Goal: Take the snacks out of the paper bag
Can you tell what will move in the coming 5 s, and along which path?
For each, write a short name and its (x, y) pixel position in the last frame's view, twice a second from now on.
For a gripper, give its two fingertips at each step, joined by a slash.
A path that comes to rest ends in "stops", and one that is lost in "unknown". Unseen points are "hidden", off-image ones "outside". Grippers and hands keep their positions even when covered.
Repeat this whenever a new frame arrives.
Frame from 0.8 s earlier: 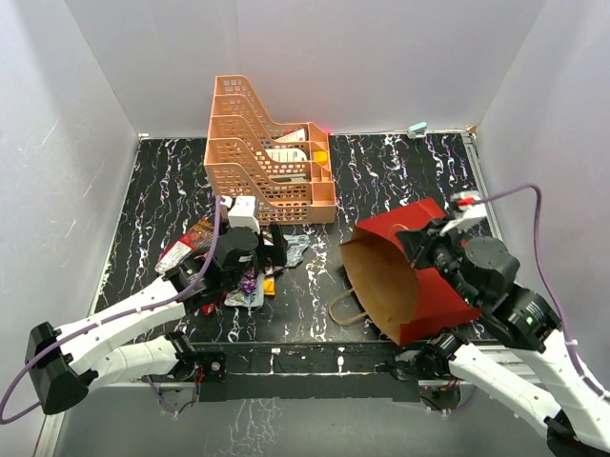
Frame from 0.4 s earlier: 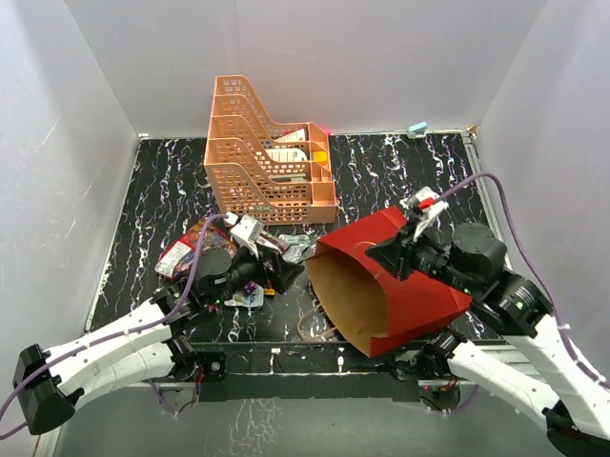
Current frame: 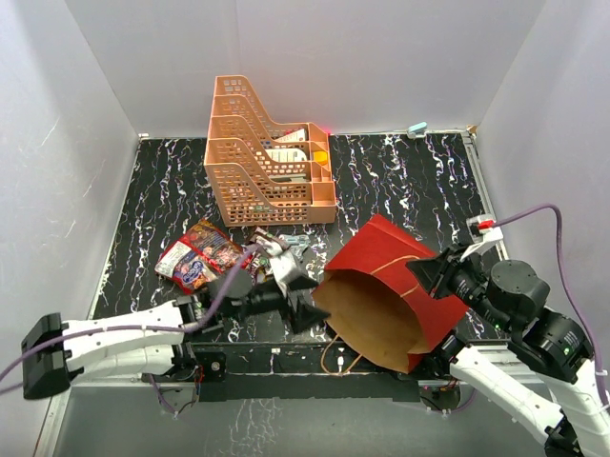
red paper bag: (390, 293) (394, 288) (380, 286) (326, 281) (340, 301) (352, 307) (354, 306) (357, 302) (360, 297) (365, 292) (373, 279)
left gripper: (318, 283)/(330, 314) (373, 306)/(377, 317) (369, 299)/(372, 311) (350, 298)/(354, 310) (357, 305)/(361, 317) (375, 320)/(379, 331) (382, 316)/(387, 328) (389, 304)/(394, 315) (393, 294)/(398, 305) (373, 290)/(375, 301) (330, 274)/(330, 283)
right gripper: (406, 263)/(408, 267) (411, 262)/(413, 266) (361, 238)/(363, 242) (329, 249)/(330, 253) (364, 278)/(365, 282) (366, 286)/(367, 290) (362, 277)/(363, 281) (359, 274)/(361, 278) (363, 269)/(364, 273) (372, 257)/(373, 261) (383, 242)/(385, 246)

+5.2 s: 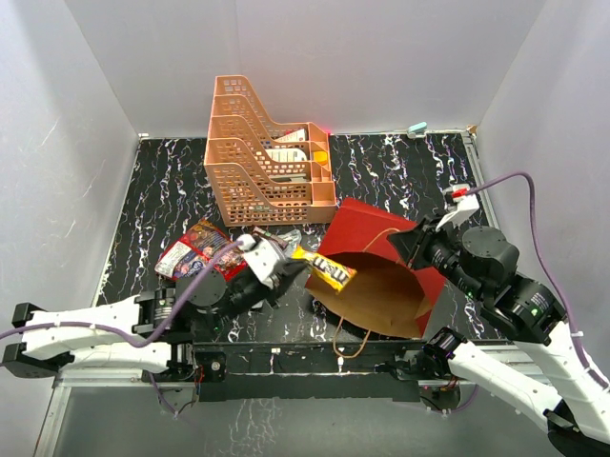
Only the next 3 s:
red paper bag: (376, 269) (378, 284) (376, 269) (368, 224) (417, 252) stops
yellow M&M's packet: (325, 268) (261, 251) (245, 263) stops
left gripper: (304, 259)/(305, 266) (268, 247)/(270, 257) (255, 248)/(257, 261) (255, 255)/(254, 268) (245, 217)/(258, 249) (223, 187)/(243, 213) (127, 173)/(168, 171)
right gripper: (387, 235)/(390, 240) (421, 209)/(423, 213) (409, 197)/(410, 202) (437, 176)/(435, 183) (474, 220)/(463, 242) (505, 209)/(497, 247) (556, 214)/(523, 216)

